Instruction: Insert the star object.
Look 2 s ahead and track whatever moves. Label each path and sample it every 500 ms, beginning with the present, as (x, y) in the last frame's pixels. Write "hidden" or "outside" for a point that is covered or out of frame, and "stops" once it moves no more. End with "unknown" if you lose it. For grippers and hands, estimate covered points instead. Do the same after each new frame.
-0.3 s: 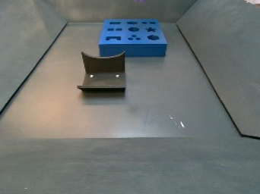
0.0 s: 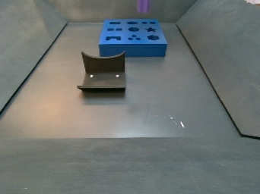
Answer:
purple star peg: (143, 6) (150, 12) (153, 15) stops

